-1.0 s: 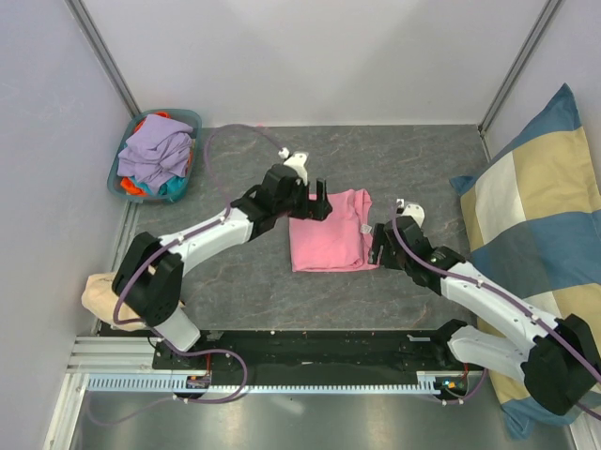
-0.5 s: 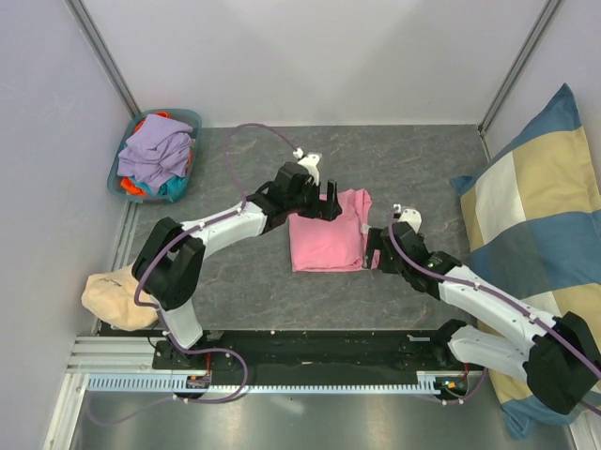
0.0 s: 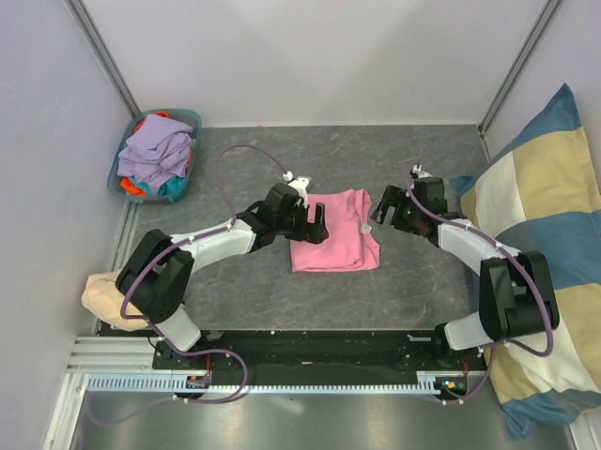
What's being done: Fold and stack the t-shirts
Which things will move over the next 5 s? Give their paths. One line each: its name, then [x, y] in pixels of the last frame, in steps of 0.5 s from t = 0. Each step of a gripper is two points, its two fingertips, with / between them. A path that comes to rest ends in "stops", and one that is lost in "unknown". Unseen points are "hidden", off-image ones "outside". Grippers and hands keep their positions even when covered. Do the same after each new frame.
folded pink t-shirt: [332, 232] [332, 232] [334, 232] [334, 233] [335, 233] [333, 233] [332, 232] [337, 216] [370, 185] [404, 155] [429, 149]
robot's left gripper: [302, 229]/[327, 235] [302, 230]/[327, 236] [308, 240]/[333, 246] [308, 239]/[334, 245] [309, 239]/[334, 245] [309, 239]/[335, 245] [308, 239]/[334, 245] [292, 195]/[320, 202] [266, 220]/[296, 227] [263, 235]/[292, 241] [266, 237]/[296, 243]
robot's right gripper: [371, 217]/[397, 224] [361, 220]/[381, 227] [360, 221]/[379, 227] [358, 221]/[377, 227] [349, 222]/[366, 227] [332, 226]/[350, 229] [340, 234]/[340, 234] [346, 212]/[346, 212] [366, 169]/[366, 169] [416, 156]/[416, 156] [432, 149]/[432, 149]

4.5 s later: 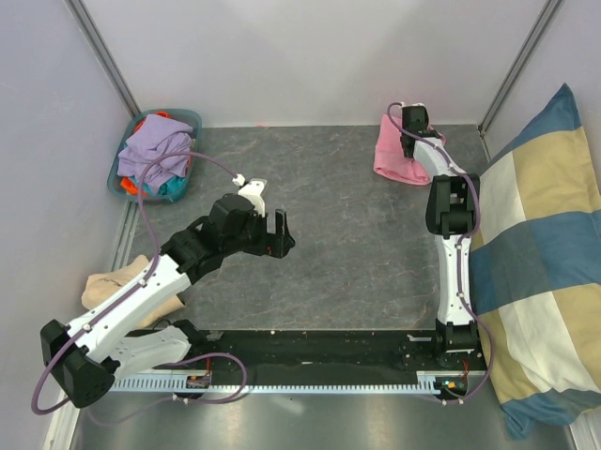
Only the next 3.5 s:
folded pink t-shirt: [408, 152] [431, 149] [455, 145] stops
robot's left gripper: [264, 236]/[293, 242] [266, 236]/[295, 242] [266, 235]/[294, 239] [266, 238]/[294, 242] [264, 235]/[292, 239] [252, 233]/[281, 238] [230, 236]/[260, 240] [223, 235]/[253, 237]
robot's right gripper: [420, 154]/[420, 154] [435, 148]/[435, 148] [466, 149]/[467, 149] [453, 140]/[482, 136] [438, 109]/[470, 109] [385, 182]/[417, 183] [399, 222]/[431, 225] [400, 231]/[432, 235]

